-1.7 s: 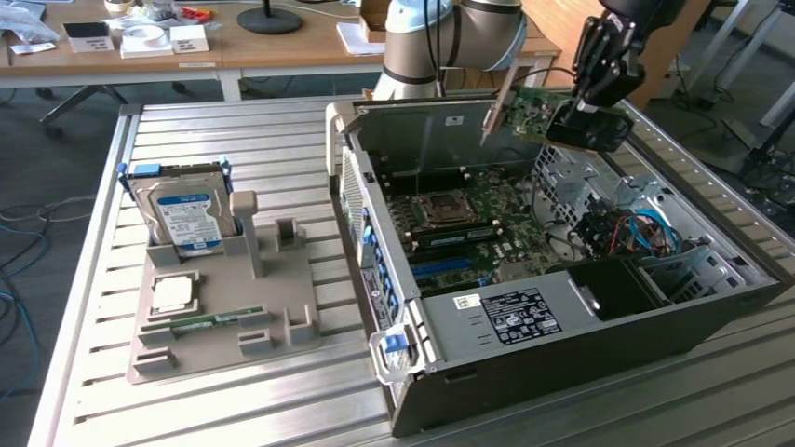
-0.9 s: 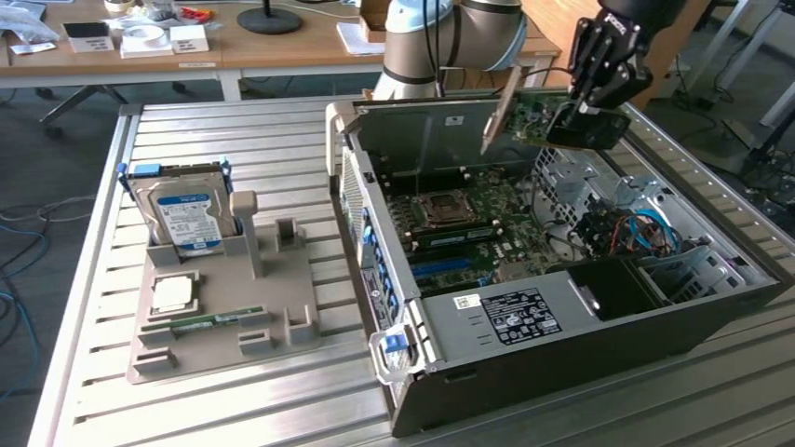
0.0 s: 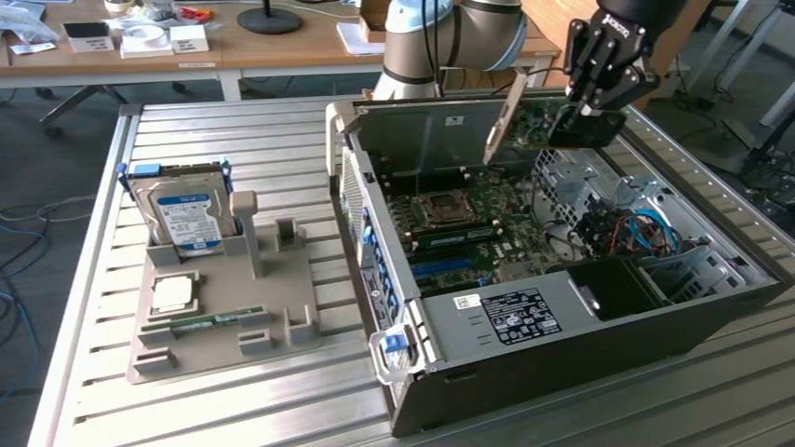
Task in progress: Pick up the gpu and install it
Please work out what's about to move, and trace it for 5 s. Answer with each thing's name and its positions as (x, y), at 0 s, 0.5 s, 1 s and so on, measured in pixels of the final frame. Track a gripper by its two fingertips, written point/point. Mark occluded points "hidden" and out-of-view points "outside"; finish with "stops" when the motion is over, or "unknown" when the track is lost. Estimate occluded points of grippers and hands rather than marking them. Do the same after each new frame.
green graphics card: (559, 120) (559, 120) (559, 120) (560, 122) (559, 122) (556, 123) (552, 124) (549, 125) (545, 126) (541, 128) (535, 133)
gripper: (566, 118)/(572, 127) (566, 118)/(572, 127) (567, 119)/(573, 127) (569, 119)/(576, 128) (566, 120)/(573, 128) (562, 120)/(569, 129) (562, 120)/(569, 129) (560, 120)/(567, 129) (555, 120)/(561, 129) (548, 125)/(554, 134) (543, 130)/(549, 139)

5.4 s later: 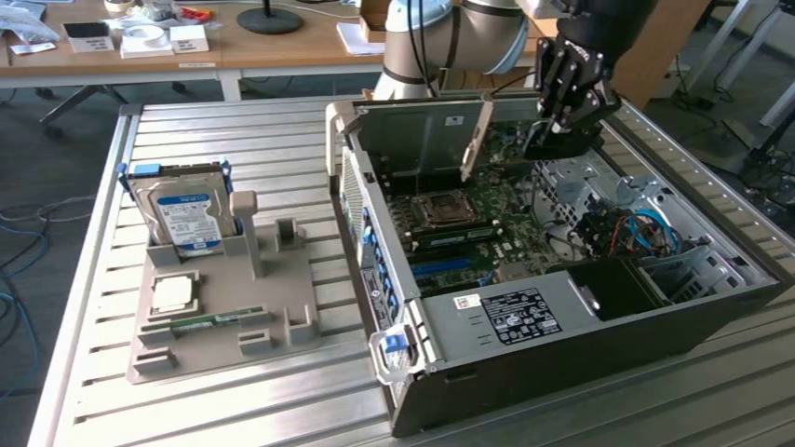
green graphics card: (530, 137) (528, 141) (526, 146) (524, 149) (523, 149) (523, 150) (522, 150) (520, 152) (517, 156) (515, 159) (514, 162)
gripper: (540, 133)/(545, 142) (538, 137)/(544, 146) (535, 142)/(541, 152) (532, 147)/(538, 156) (532, 147)/(537, 157) (532, 147)/(537, 157) (531, 147)/(537, 157) (528, 148)/(533, 158) (524, 151)/(530, 160) (522, 154)/(528, 164) (522, 158)/(528, 168)

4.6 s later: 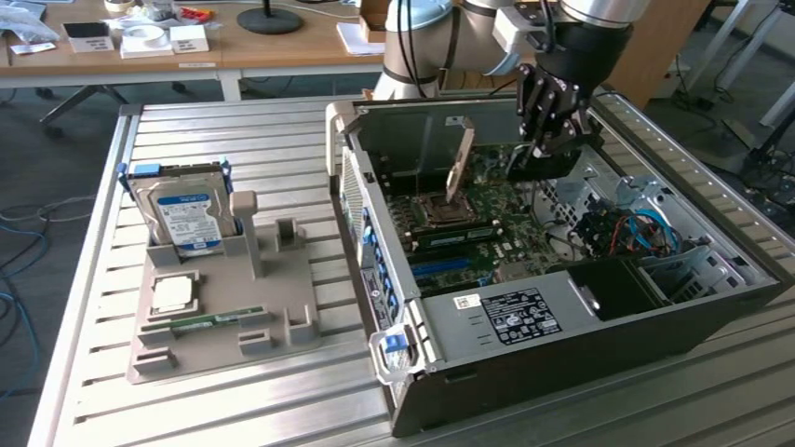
green graphics card: (514, 160) (514, 162) (513, 164) (512, 167) (510, 171) (508, 175) (507, 176) (506, 177) (504, 181) (504, 189) (504, 194)
gripper: (522, 155)/(528, 164) (522, 159)/(528, 168) (521, 161)/(526, 170) (521, 161)/(526, 171) (519, 166)/(524, 175) (516, 171)/(522, 180) (515, 172)/(521, 182) (515, 173)/(520, 182) (513, 177)/(518, 187) (513, 183)/(518, 193) (512, 191)/(517, 201)

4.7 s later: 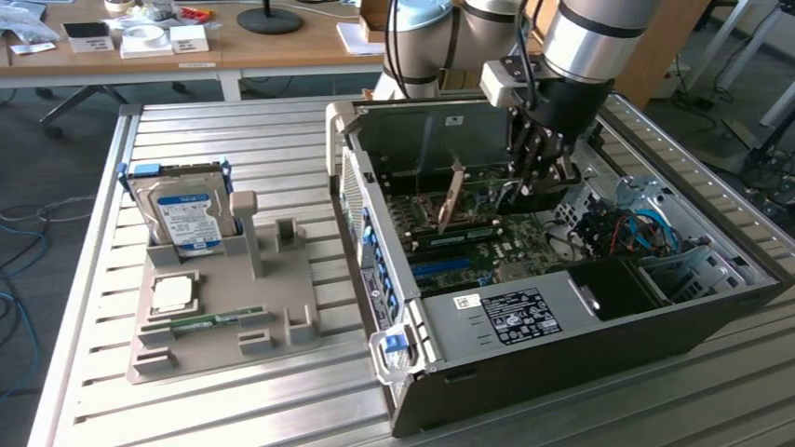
green graphics card: (504, 194) (504, 194) (503, 194) (500, 195) (496, 196) (491, 197) (490, 199) (489, 200) (486, 202) stops
gripper: (512, 191)/(517, 200) (512, 191)/(517, 201) (512, 191)/(517, 201) (510, 191)/(515, 201) (505, 192)/(510, 202) (500, 193)/(505, 202) (500, 193)/(505, 203) (498, 196)/(503, 206) (496, 197)/(501, 207) stops

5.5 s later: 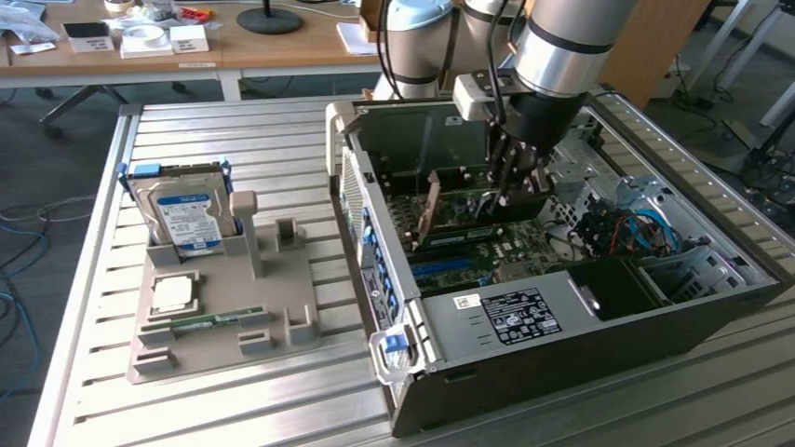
green graphics card: (481, 206) (479, 208) (477, 209) (475, 211) (473, 212) (472, 213) (471, 214) (469, 215) (466, 216) stops
gripper: (491, 201)/(496, 211) (488, 203)/(493, 213) (485, 206)/(490, 216) (485, 206)/(490, 216) (483, 208)/(487, 218) (481, 209)/(486, 219) (481, 209)/(486, 219) (480, 211)/(485, 221) (478, 212)/(482, 222) stops

